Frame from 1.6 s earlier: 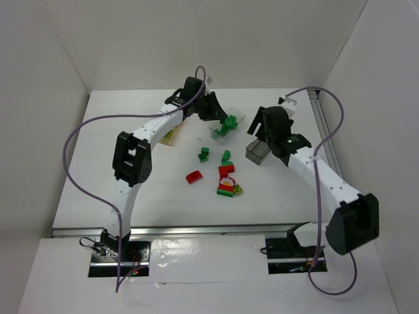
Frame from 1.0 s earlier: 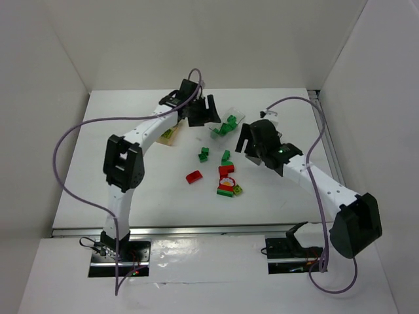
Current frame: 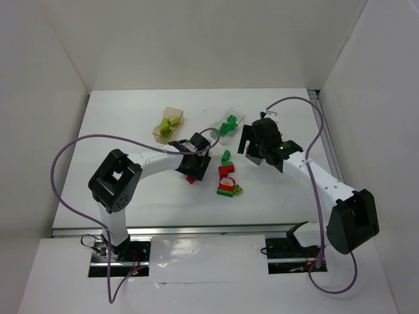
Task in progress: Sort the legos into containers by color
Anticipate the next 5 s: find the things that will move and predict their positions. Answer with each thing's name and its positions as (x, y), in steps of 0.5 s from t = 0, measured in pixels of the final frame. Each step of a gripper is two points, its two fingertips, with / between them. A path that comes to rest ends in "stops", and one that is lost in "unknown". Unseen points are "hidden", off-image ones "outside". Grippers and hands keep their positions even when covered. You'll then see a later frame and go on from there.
red rounded brick: (193, 177) (221, 157) (254, 142) (261, 147) (266, 148) stops
small red brick: (223, 174) (223, 174) (223, 174) (223, 174) (223, 174) (223, 174) (223, 173) (221, 171) (218, 167) stops
long red brick: (227, 169) (227, 169) (227, 169) (227, 169) (227, 169) (227, 169) hidden hidden (218, 160) stops
green rounded brick: (227, 164) (227, 164) (227, 164) (227, 164) (227, 164) (227, 164) hidden hidden (217, 154) hidden hidden
robot's left gripper: (185, 172)/(199, 178) (206, 165)/(208, 166) (256, 137)/(259, 138) (249, 140)/(264, 144) (179, 134)/(196, 132) (166, 152)/(183, 149) (164, 151)/(180, 148) (173, 152)/(189, 150) (199, 152)/(211, 150) (209, 160)/(218, 157) (214, 160)/(218, 158)
robot's right gripper: (241, 147)/(261, 150) (257, 143)/(277, 149) (281, 134)/(300, 146) (282, 137)/(301, 149) (240, 166)/(260, 169) (217, 173)/(234, 171) (218, 173)/(226, 172) (218, 171)/(226, 170) (217, 167)/(223, 163) stops

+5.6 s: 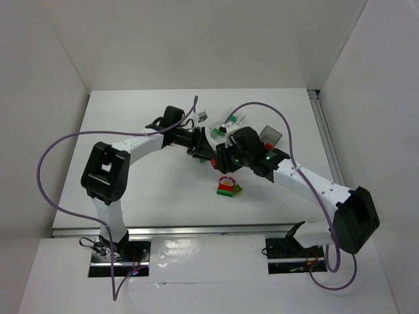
small red brick: (217, 166) (218, 164) hidden (261, 153) stops
long red brick: (217, 160) (208, 146) (205, 149) (207, 155) (210, 158) (210, 160) (210, 162) (210, 160) (211, 158) (206, 155) (204, 150)
green rounded brick: hidden (207, 140) (205, 144) (207, 150) (210, 153) (210, 155) (210, 157) (213, 146) (217, 134) (222, 131) (226, 128)
robot's left gripper: (214, 159)/(216, 158) (203, 149)/(206, 146) (200, 151)/(203, 149) (201, 155)/(205, 154) (204, 159)/(206, 159) (204, 159)/(206, 160) (204, 161)/(205, 162) (204, 158)/(206, 159) (205, 157)/(207, 158) (195, 152)/(199, 152) (195, 150)/(200, 150)
robot's right gripper: (215, 166)/(222, 163) (217, 164)/(224, 161) (249, 146)/(257, 147) (253, 139)/(268, 142) (225, 131)/(240, 130) (209, 154)/(217, 149) (208, 156)/(210, 154) (212, 152)/(215, 150) (222, 135)/(226, 135) (235, 120)/(242, 122) (221, 118)/(235, 120)

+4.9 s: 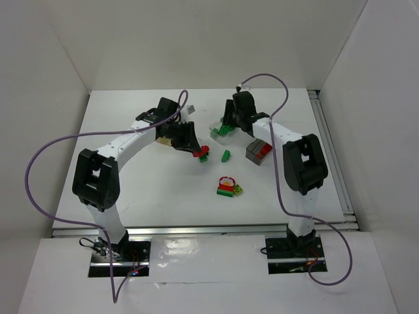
long red brick: (201, 152) (221, 137) (256, 138) (261, 141) (261, 145) (261, 145) (261, 145) (261, 145) hidden (261, 145) (261, 145)
lime square brick: (238, 190) (238, 190) (238, 190) (238, 190) (238, 190) (238, 190) hidden (238, 190) hidden (167, 122) (161, 124)
robot's left gripper: (194, 151)/(199, 151) (216, 137)/(220, 137) (253, 138)/(258, 139) (252, 138)/(266, 140) (207, 137)/(218, 138) (178, 144)/(190, 143) (178, 143)/(189, 142) (175, 143)/(187, 142) (134, 141)/(148, 134) (120, 147)/(134, 139) (121, 148)/(135, 140)
robot's right gripper: (224, 119)/(234, 121) (239, 113)/(255, 118) (285, 127)/(302, 143) (290, 130)/(307, 146) (259, 149)/(278, 157) (235, 191)/(252, 191) (232, 194)/(248, 192) (233, 184)/(241, 183) (190, 132)/(198, 130) (170, 122)/(177, 120) (159, 115)/(176, 111)

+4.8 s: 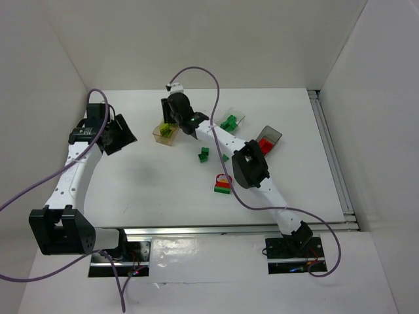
lime square brick: (165, 125) (156, 124) (152, 129) (151, 130) (151, 130) (151, 130) (151, 129) (149, 125) (158, 119) (170, 124) (171, 124)
robot's left gripper: (120, 147)/(134, 139) (122, 149)/(136, 141) (131, 139)/(145, 132) (144, 138)/(158, 130) (153, 135)/(166, 127) (146, 128)/(159, 119) (145, 137)/(156, 127) (145, 134)/(151, 130) (156, 119)/(163, 115) (157, 129)/(172, 121) (151, 120)/(168, 112)
robot's right gripper: (164, 115)/(172, 113) (172, 118)/(182, 116) (198, 118)/(208, 117) (214, 131)/(227, 130) (215, 134)/(228, 133) (213, 141)/(226, 139) (211, 144)/(223, 142) (210, 145)/(222, 143) (213, 145)/(225, 143) (215, 147)/(230, 145) (200, 156)/(217, 152)

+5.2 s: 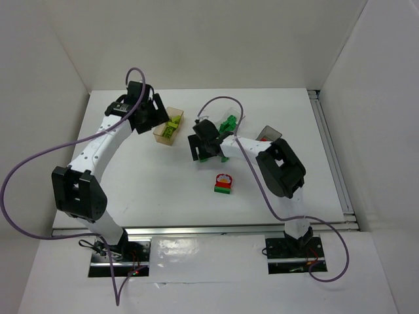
green square brick: (203, 158) (202, 157) (201, 149) hidden (218, 131) hidden hidden hidden (221, 136) (221, 136) hidden
green square brick: hidden hidden (196, 151) (196, 151) (196, 151) (196, 151) hidden hidden (230, 121) hidden hidden
robot's right gripper: (195, 157)/(211, 153) (195, 156)/(202, 154) (199, 142)/(206, 140) (216, 123)/(224, 122) (209, 130)/(222, 129) (189, 147)/(206, 143) (192, 150)/(199, 148) (214, 117)/(222, 117) (224, 109)/(240, 110) (226, 137)/(240, 138) (218, 156)/(234, 157)

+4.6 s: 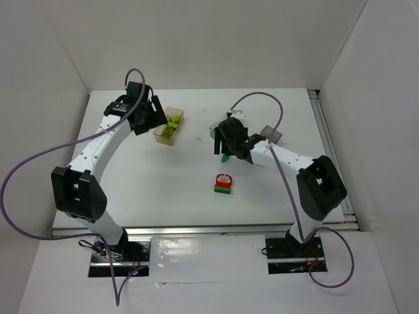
green sloped brick: (226, 156) hidden hidden (234, 116) hidden (228, 117) (228, 117) (228, 117) (228, 117) (228, 117) hidden
red and green flower brick stack: (223, 184) (223, 184) (223, 184) (223, 184) (223, 184) (223, 184) (222, 183) (216, 181) (213, 180) (214, 177) (215, 164)
robot's left gripper: (148, 130)/(165, 122) (150, 130)/(167, 123) (152, 132)/(168, 125) (151, 132)/(168, 125) (150, 131)/(167, 125) (165, 135)/(182, 130) (170, 138)/(187, 135) (152, 137)/(170, 133) (153, 138)/(170, 134) (154, 139)/(171, 134) (179, 180)/(192, 173)
robot's right gripper: (219, 147)/(236, 148) (221, 157)/(232, 158) (233, 138)/(236, 139) (235, 111)/(239, 111) (232, 116)/(244, 118) (220, 172)/(240, 171) (214, 187)/(234, 187) (200, 180)/(220, 179) (202, 177)/(223, 177) (206, 178)/(222, 178) (209, 155)/(225, 156)

